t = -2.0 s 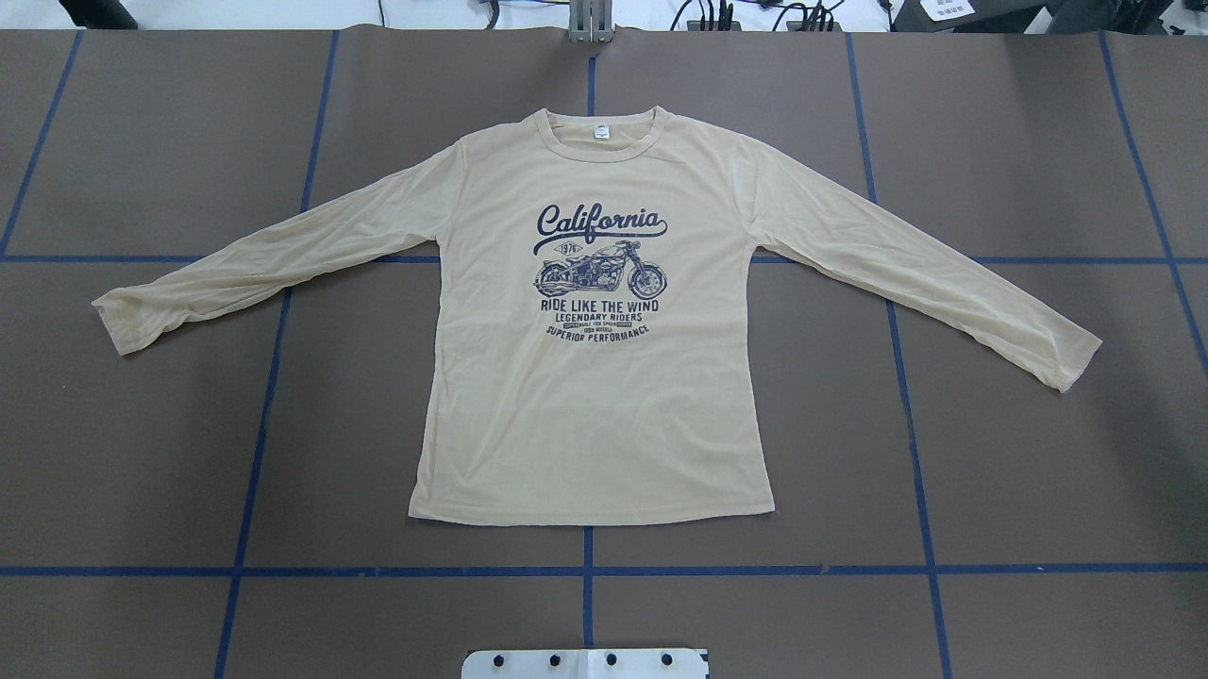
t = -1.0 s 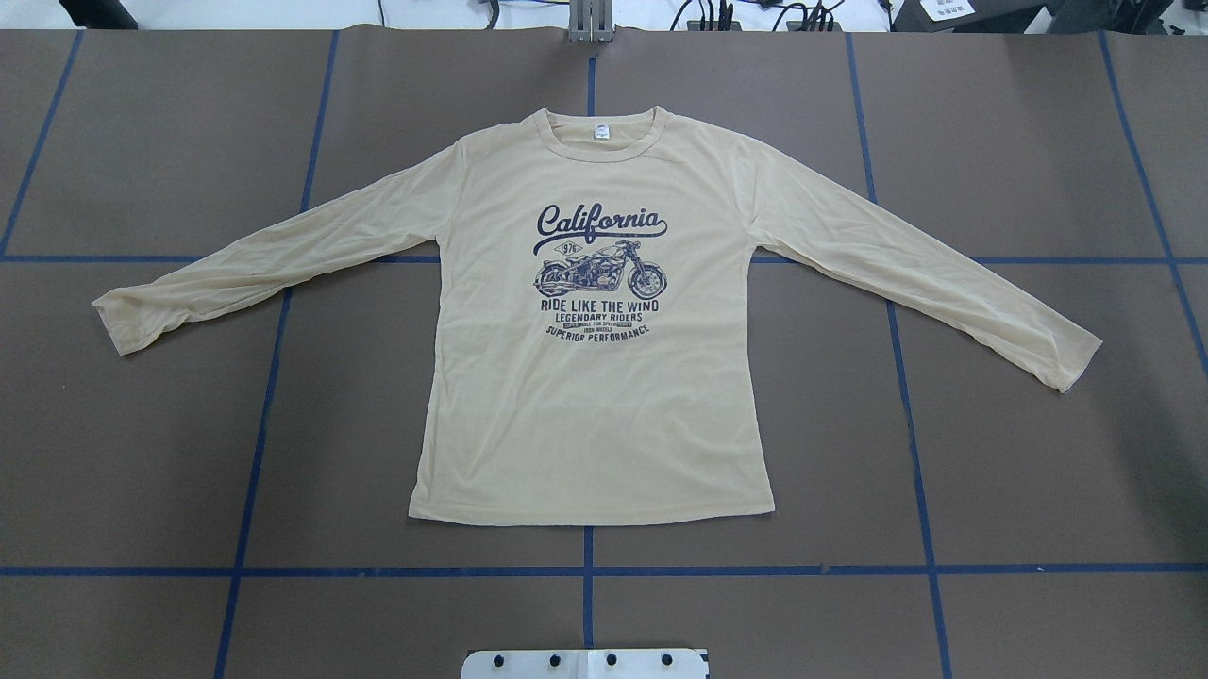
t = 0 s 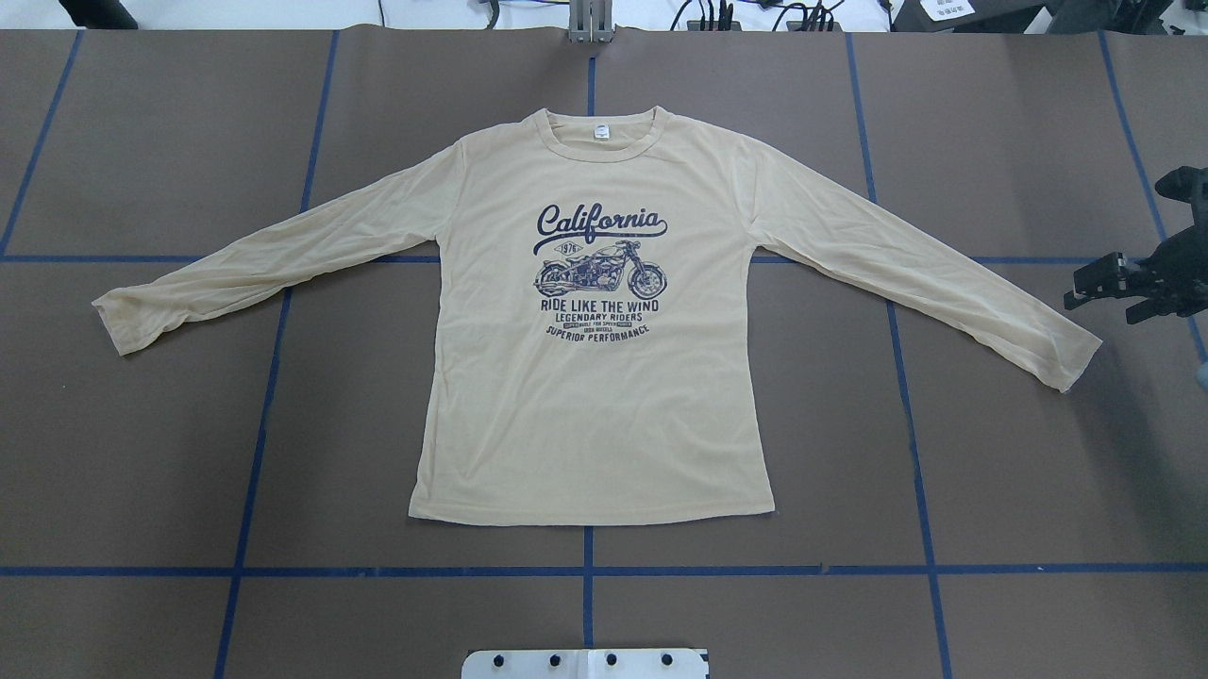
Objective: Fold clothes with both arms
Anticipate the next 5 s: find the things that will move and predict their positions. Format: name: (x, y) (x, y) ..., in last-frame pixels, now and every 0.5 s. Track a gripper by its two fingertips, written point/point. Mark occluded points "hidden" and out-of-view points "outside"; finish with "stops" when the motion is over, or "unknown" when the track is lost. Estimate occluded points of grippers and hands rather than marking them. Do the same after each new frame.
cream long-sleeve shirt: (597, 307) (597, 307) (597, 307) (589, 307) (579, 307) (569, 308) (557, 311) stops
robot's left gripper: outside outside outside outside outside outside outside outside outside outside/(19, 257) (53, 271)/(93, 288)
robot's right gripper: (1067, 305)/(1125, 317) (1066, 326)/(1124, 338) (1072, 339)/(1108, 349) (1063, 318)/(1063, 318) (895, 212)/(896, 212) (632, 148)/(633, 149) (451, 145)/(453, 146) (400, 149)/(405, 152) (363, 105)/(412, 145) (501, 117)/(554, 164) (662, 162)/(715, 197)

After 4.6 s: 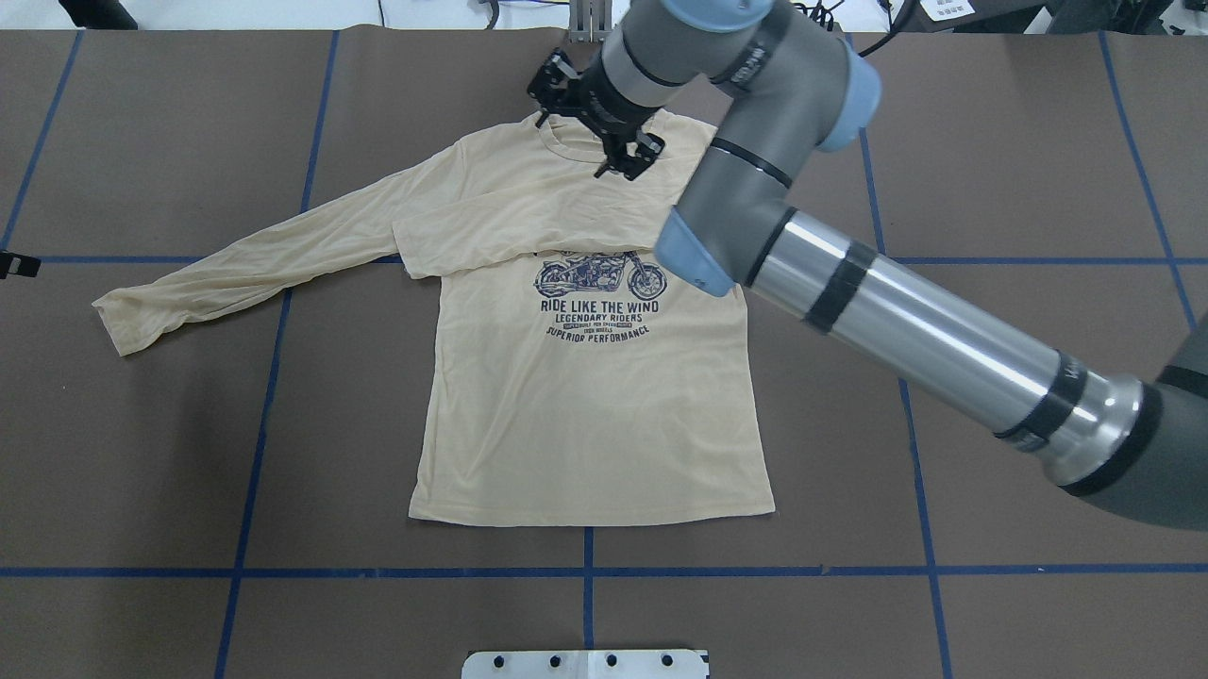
cream long-sleeve shirt: (557, 313) (557, 313) (557, 313) (557, 313) (557, 313) (560, 313) (568, 313) (576, 314) (591, 319) stops
robot's left gripper: outside/(36, 268) (67, 275)/(101, 288) (82, 284)/(110, 294) (85, 295)/(113, 305) (94, 306)/(114, 313) (133, 304)/(134, 304) (274, 209)/(274, 209) (524, 151)/(524, 151) (701, 135)/(701, 135) (747, 151)/(749, 150) (745, 161)/(780, 133)
robot's right gripper: (543, 126)/(596, 171) (672, 166)/(725, 201) (681, 171)/(735, 204) (682, 174)/(736, 207) (681, 175)/(736, 209) (709, 176)/(763, 210) (842, 168)/(900, 200) (934, 181)/(994, 204) (969, 191)/(1029, 211) (972, 194)/(1032, 215) (941, 197)/(1000, 223)

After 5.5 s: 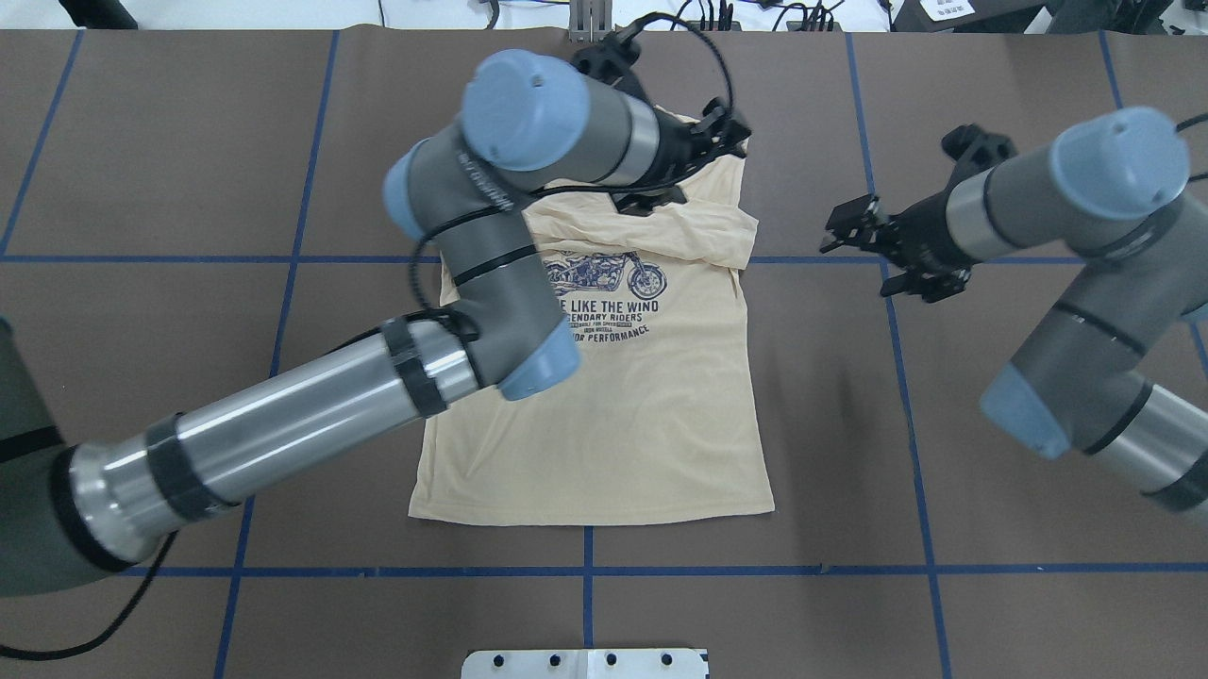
cream long-sleeve shirt: (593, 321) (593, 321) (593, 321) (593, 321) (593, 321) (593, 321) (595, 321) (596, 322) (611, 340) stops
robot's left gripper: (643, 208)/(696, 170) (499, 255)/(554, 231) (490, 260)/(545, 238) (490, 263)/(545, 241) (489, 265)/(543, 243) (489, 265)/(543, 243) (485, 267)/(539, 244) (469, 345)/(521, 321) (433, 444)/(484, 426) (416, 498)/(462, 482) (429, 541)/(472, 524)
robot's right gripper: (794, 270)/(849, 312) (716, 384)/(768, 431) (727, 441)/(775, 485) (742, 471)/(789, 514) (741, 486)/(787, 527) (750, 494)/(781, 521) (779, 511)/(780, 512) (797, 532)/(798, 533) (807, 544)/(807, 544) stops

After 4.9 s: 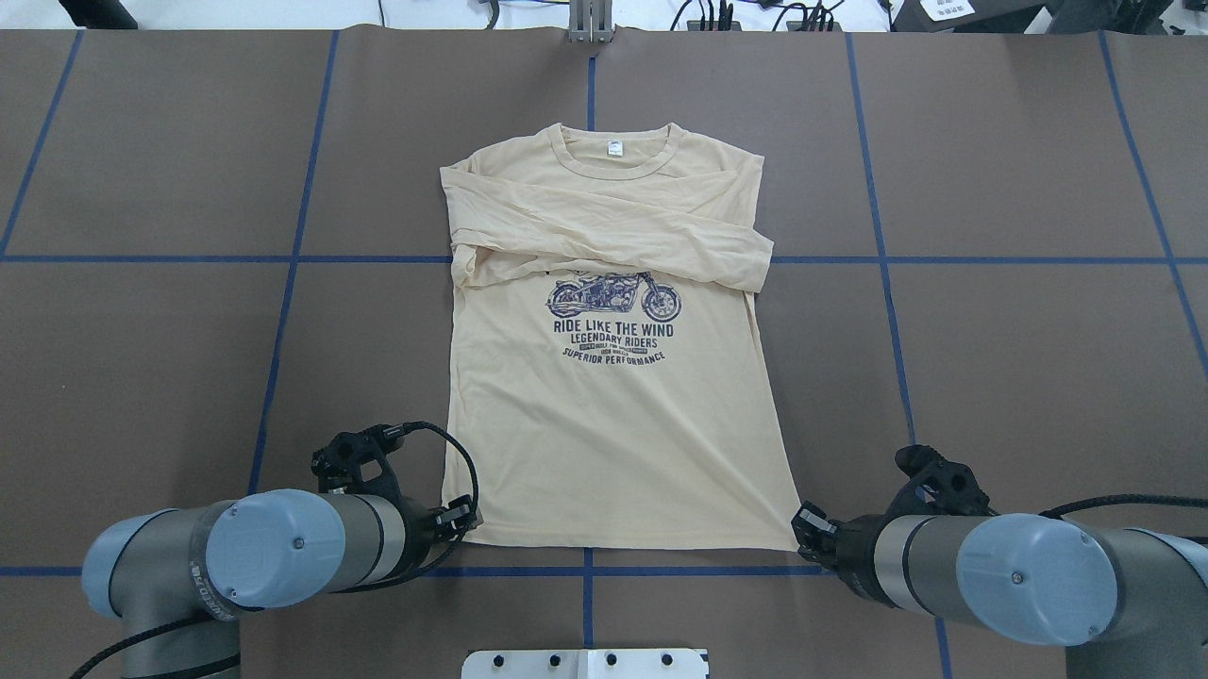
cream long-sleeve shirt: (611, 343) (611, 343) (611, 345) (610, 388) (610, 386) (610, 347) (610, 309) (608, 285) stops
robot's left gripper: (427, 536)/(470, 518) (434, 546)/(469, 530) (447, 546)/(447, 546) (438, 593)/(439, 593) (432, 587)/(432, 587) (433, 397)/(433, 397) (427, 266)/(427, 266) (433, 204)/(434, 204) (447, 199)/(448, 199) stops
robot's right gripper: (805, 548)/(806, 548) (805, 549)/(805, 549) (800, 551)/(801, 551) (783, 601)/(784, 602) (800, 564)/(800, 564) (783, 388)/(784, 388) (806, 248)/(806, 248) (788, 186)/(789, 187) (772, 182)/(773, 183) (764, 190)/(765, 191) (755, 189)/(760, 192)

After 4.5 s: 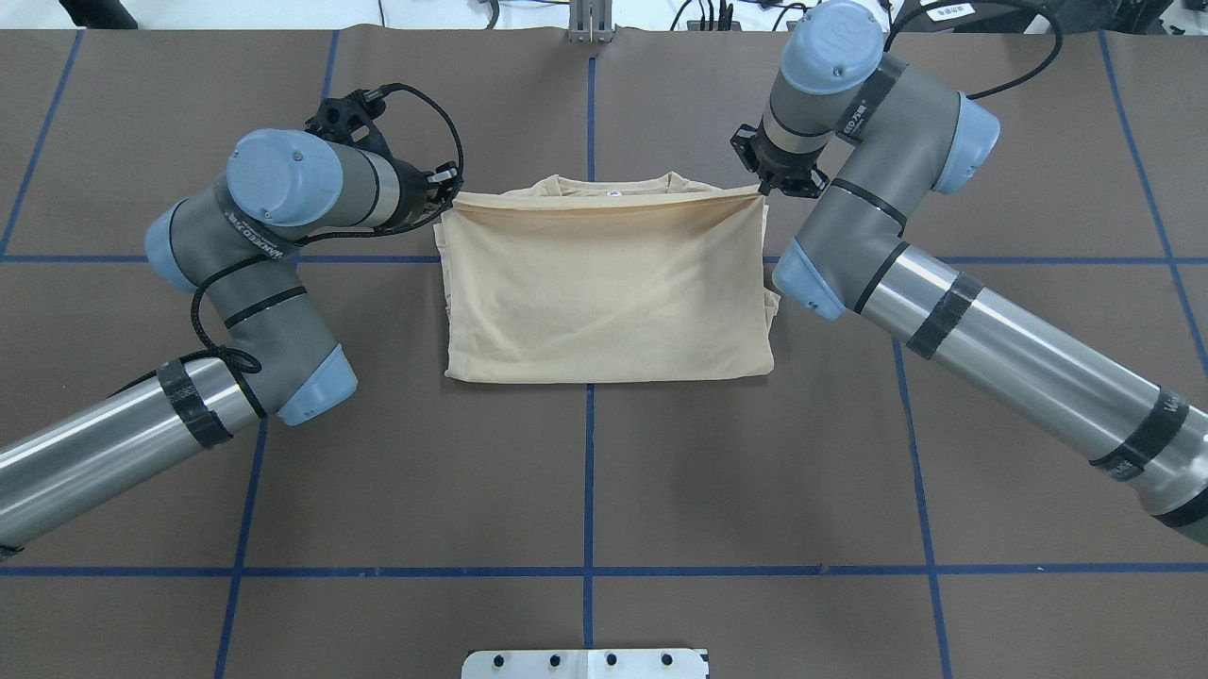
robot's left gripper: (447, 203)/(447, 203) (449, 205)/(450, 205) (447, 203)/(461, 195) (440, 179)/(454, 171) (432, 178)/(447, 169) (429, 180)/(444, 171) (425, 181)/(440, 172) (417, 181)/(432, 172) (412, 184)/(426, 175) stops
robot's right gripper: (765, 190)/(765, 190) (757, 191)/(760, 192) (725, 165)/(765, 191) (757, 220)/(799, 254) (753, 308)/(789, 348) (750, 346)/(784, 385) (752, 356)/(784, 391) (764, 367)/(770, 374) (761, 357)/(761, 357) (779, 365)/(781, 368) (755, 353)/(783, 385)

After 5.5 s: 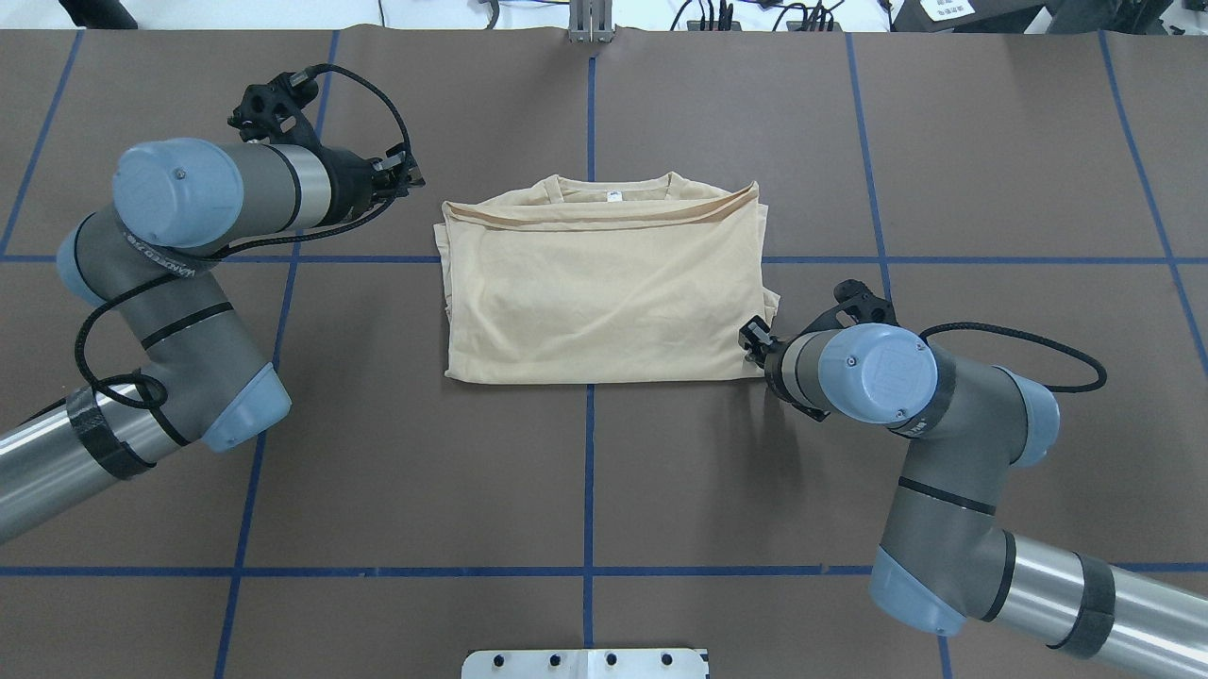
cream long-sleeve shirt: (608, 283) (608, 283) (626, 307) (692, 430) (697, 462) stops
robot's left gripper: (407, 187)/(421, 178) (406, 189)/(421, 180) (411, 187)/(425, 178) (433, 192)/(447, 183) (474, 265)/(491, 254) (484, 359)/(507, 344) (481, 409)/(505, 394) (479, 425)/(506, 409) (479, 432)/(508, 416) (491, 438)/(519, 422) (505, 424)/(512, 420)
robot's right gripper: (751, 354)/(775, 381) (763, 364)/(764, 365) (780, 435)/(781, 436) (774, 623)/(776, 624) (768, 645)/(796, 665) (767, 432)/(827, 489) (770, 311)/(826, 365) stops

